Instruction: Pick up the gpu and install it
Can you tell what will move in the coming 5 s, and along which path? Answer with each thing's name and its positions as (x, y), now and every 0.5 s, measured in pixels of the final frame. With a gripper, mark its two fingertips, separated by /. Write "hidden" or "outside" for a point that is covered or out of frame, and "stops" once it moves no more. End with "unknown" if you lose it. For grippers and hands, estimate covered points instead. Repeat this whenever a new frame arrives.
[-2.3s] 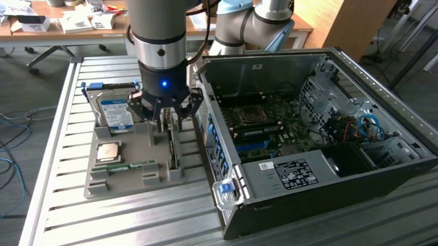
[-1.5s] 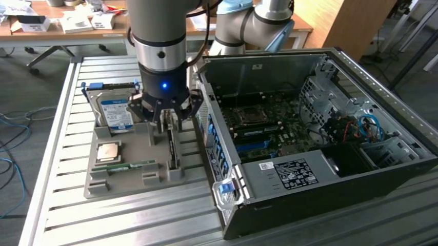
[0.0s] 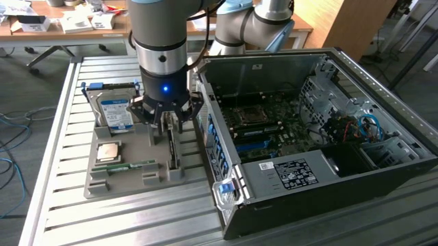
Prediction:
gripper: (179, 129)/(162, 130) (180, 131)/(162, 132) (180, 132)/(162, 134) (180, 134)/(162, 136) (180, 134)/(162, 136) (180, 134)/(162, 136) (180, 135)/(162, 136) stops

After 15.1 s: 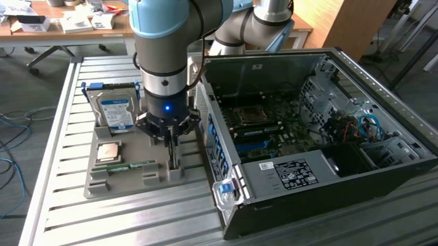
graphics card: (171, 143) (171, 143) (171, 143) (171, 143) (171, 142) (171, 142) (171, 139) (171, 135) (170, 130) (170, 124) (169, 117)
gripper: (175, 141)/(168, 142) (175, 141)/(168, 142) (175, 141)/(168, 142) (175, 141)/(167, 142) (175, 141)/(167, 142) (174, 140)/(167, 141) (174, 138)/(167, 139) (174, 134)/(167, 135) (174, 129)/(166, 130) (173, 123)/(166, 124) (173, 116)/(165, 117)

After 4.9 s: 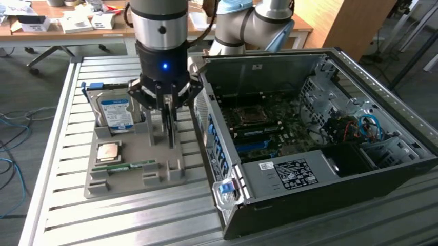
graphics card: (169, 119) (169, 111) (168, 103) (168, 94) (167, 87) (167, 83) (167, 80) (166, 78) stops
gripper: (173, 118)/(165, 118) (173, 110)/(164, 111) (172, 102)/(164, 103) (172, 94)/(163, 94) (171, 86)/(162, 87) (171, 81)/(161, 82) (171, 78)/(161, 79) (171, 75)/(161, 76) stops

